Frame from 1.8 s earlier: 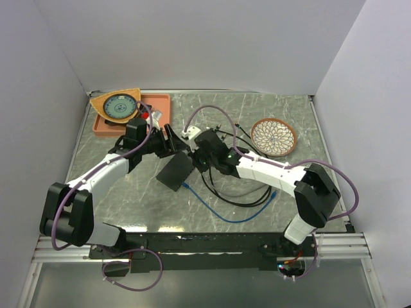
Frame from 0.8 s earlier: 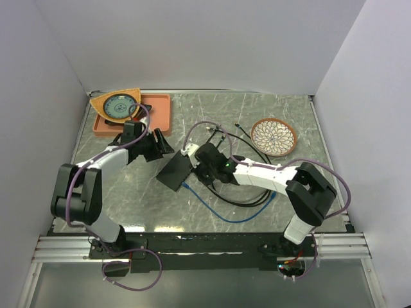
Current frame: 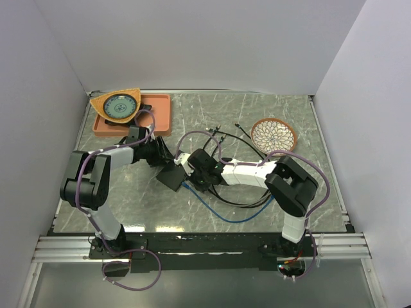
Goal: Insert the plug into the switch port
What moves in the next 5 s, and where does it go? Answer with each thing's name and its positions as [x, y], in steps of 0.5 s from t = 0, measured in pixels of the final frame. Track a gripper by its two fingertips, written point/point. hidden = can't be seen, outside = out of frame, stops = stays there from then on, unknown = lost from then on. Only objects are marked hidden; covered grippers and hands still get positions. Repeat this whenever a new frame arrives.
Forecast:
robot's right gripper: [197, 188]/[197, 188] [196, 188]/[196, 188] [194, 186]/[194, 186] [194, 185]/[194, 185] [194, 185]/[194, 185] [195, 183]/[195, 183] [195, 183]/[195, 183] [194, 183]/[194, 183] stops

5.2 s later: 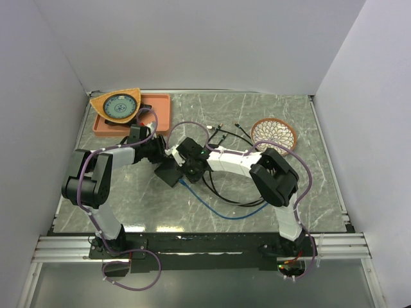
robot's left gripper: [168, 159]/[175, 157] [169, 159]/[175, 156] [169, 157]/[174, 155] [170, 156]/[174, 154] [170, 154]/[174, 152] [171, 157]/[177, 155] [164, 163]/[179, 158] [155, 140]/[173, 136] [148, 128]/[165, 125] stops
robot's right gripper: [191, 180]/[191, 180] [191, 180]/[191, 180] [190, 179]/[190, 179] [189, 178]/[189, 178] [188, 177]/[188, 177] [190, 180]/[193, 177] [184, 171]/[196, 158] [195, 152]/[212, 142] [217, 139]/[237, 137] [211, 146]/[229, 146] [212, 149]/[223, 149]

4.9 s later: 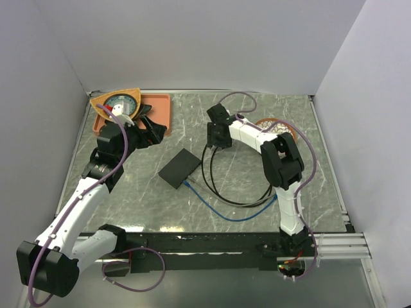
black ethernet cable: [240, 167] [243, 169] [248, 163] [258, 140] [262, 135] [252, 156] [242, 177] stops
robot's left gripper: [147, 130]/[165, 126] [149, 131]/[167, 128] [152, 134]/[169, 130] [155, 136]/[172, 133] [160, 137]/[176, 134] [160, 141]/[176, 137] [156, 154]/[167, 147] [163, 151]/[172, 145] [163, 154]/[172, 149] [161, 152]/[171, 148] [161, 150]/[170, 147]
robot's right gripper: [211, 148]/[222, 148] [218, 150]/[218, 150] [220, 135]/[220, 135] [257, 92]/[257, 92] [300, 81]/[300, 81] [211, 136]/[211, 136] [193, 169]/[193, 169] [191, 172]/[191, 172] stops

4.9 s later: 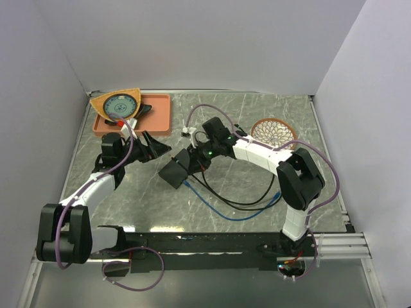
robot's left gripper: [160, 151]/[170, 147] [169, 152]/[176, 150] [173, 152]/[178, 152] [176, 150]/[176, 150] [174, 149]/[175, 149] [174, 149]/[175, 149] [169, 147]/[176, 145] [166, 136]/[178, 135] [174, 137]/[180, 140] [182, 140]/[184, 142] [186, 140]/[186, 140]
robot's right gripper: [188, 172]/[188, 172] [188, 173]/[188, 173] [188, 170]/[188, 170] [190, 168]/[190, 168] [181, 163]/[188, 154] [176, 159]/[180, 153] [177, 155]/[177, 155] [188, 148]/[188, 148] [190, 152]/[190, 152] stops

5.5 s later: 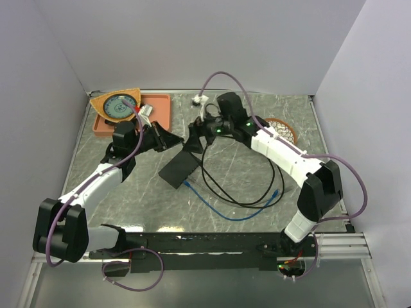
black ethernet cable: [241, 173] [240, 171] [240, 171] [241, 173] [244, 180] [246, 184] [246, 186] stops
robot's left gripper: [183, 139]/[183, 139] [180, 136]/[180, 136] [180, 136]/[180, 136] [177, 137]/[181, 135] [163, 138]/[173, 131] [158, 147]/[170, 139] [163, 153]/[175, 146] [172, 158]/[182, 151] stops
robot's right gripper: [183, 149]/[191, 136] [180, 148]/[188, 139] [183, 145]/[187, 141] [184, 144]/[184, 144] [196, 158]/[196, 158] [202, 164]/[202, 164] [199, 172]/[199, 172] [200, 178]/[200, 178] stops

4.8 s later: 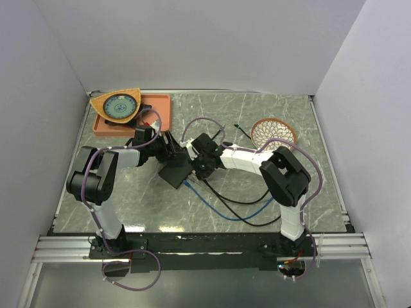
robot's left gripper: [175, 157]/[185, 151] [176, 156]/[184, 152] [176, 156]/[183, 153] [176, 156]/[182, 153] [175, 155]/[180, 153] [174, 155]/[180, 153] [171, 160]/[180, 158] [157, 166]/[172, 160] [147, 148]/[164, 142] [151, 151]/[168, 146] [153, 152]/[170, 147]
robot's right gripper: [199, 177]/[199, 177] [199, 177]/[199, 177] [198, 176]/[198, 176] [196, 175]/[196, 175] [195, 175]/[195, 175] [194, 174]/[194, 174] [188, 179]/[192, 174] [185, 166]/[196, 155] [199, 146]/[214, 140] [195, 152]/[207, 142] [196, 155]/[209, 145]

